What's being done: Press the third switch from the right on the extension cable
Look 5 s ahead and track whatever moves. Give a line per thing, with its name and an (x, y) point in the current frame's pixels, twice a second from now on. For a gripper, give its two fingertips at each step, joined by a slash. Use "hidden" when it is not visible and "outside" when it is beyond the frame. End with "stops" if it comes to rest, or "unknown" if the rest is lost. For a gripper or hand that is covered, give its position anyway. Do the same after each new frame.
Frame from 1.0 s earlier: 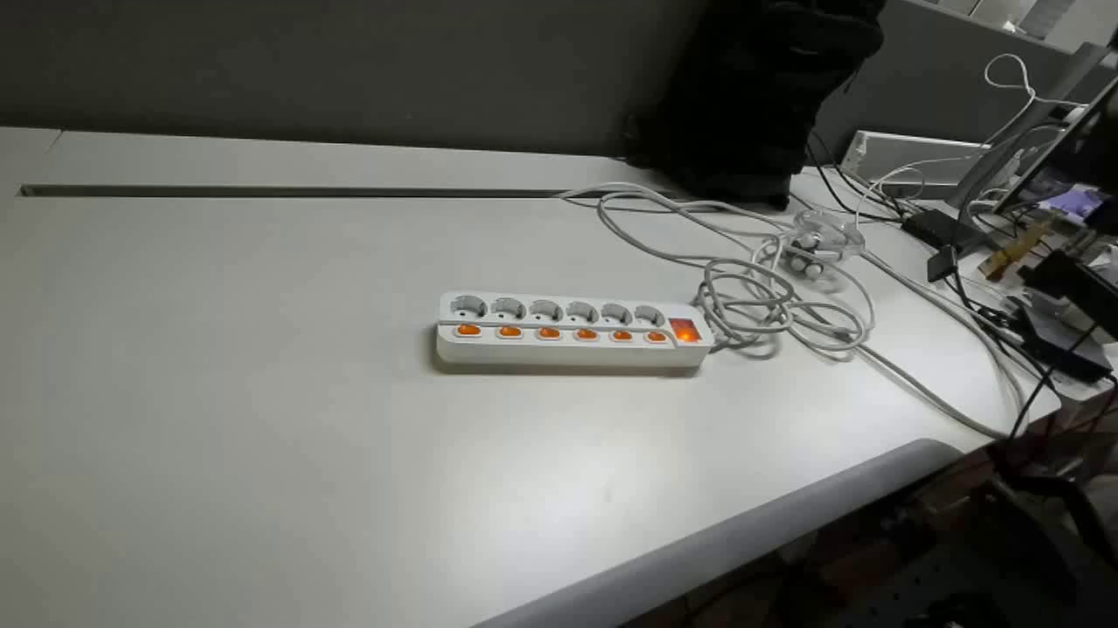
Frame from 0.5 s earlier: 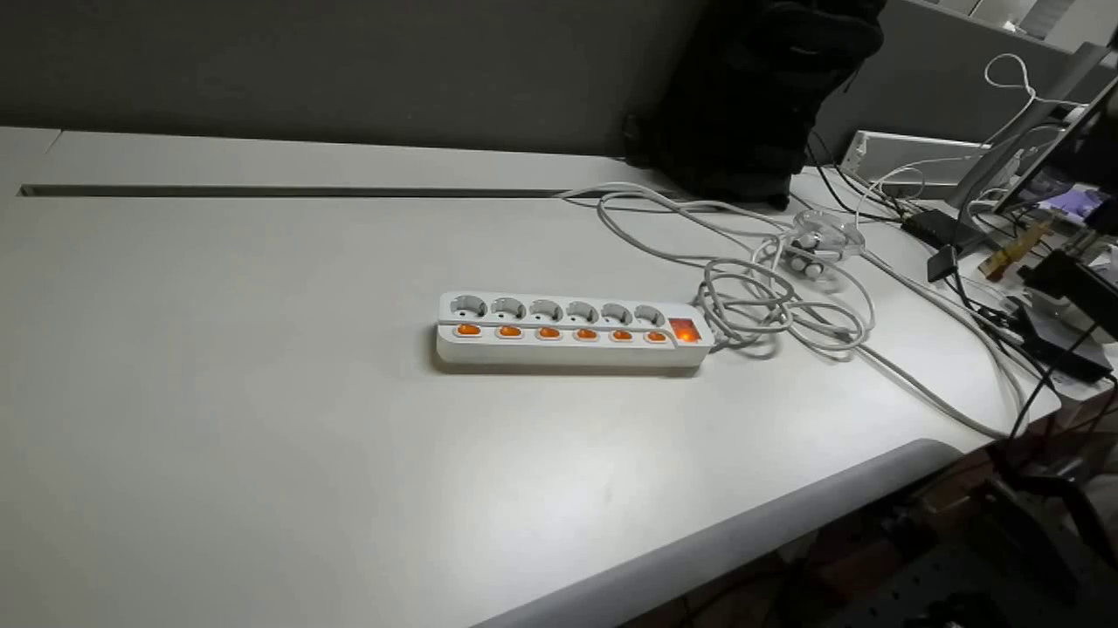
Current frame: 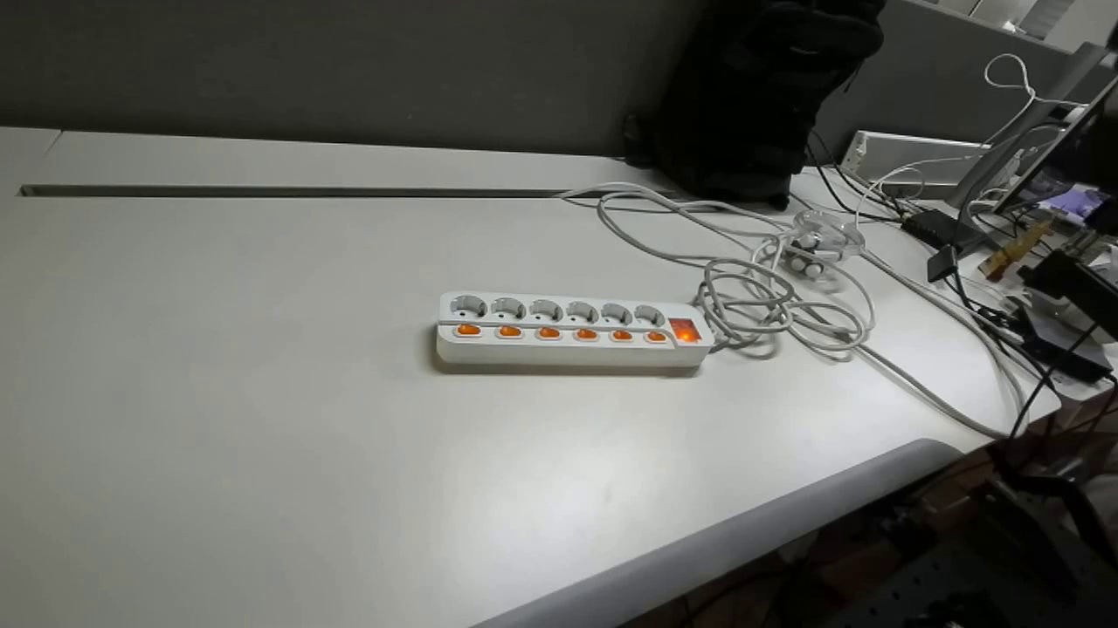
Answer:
black robot gripper: outside (882, 176)/(974, 157) (725, 249)/(811, 239) (684, 320)/(720, 317) (667, 305)/(674, 307) (662, 304)/(671, 306) (638, 315)/(646, 317) (615, 325)/(622, 327) (595, 326)/(602, 328) (589, 328)/(596, 329) (586, 330)/(593, 331)

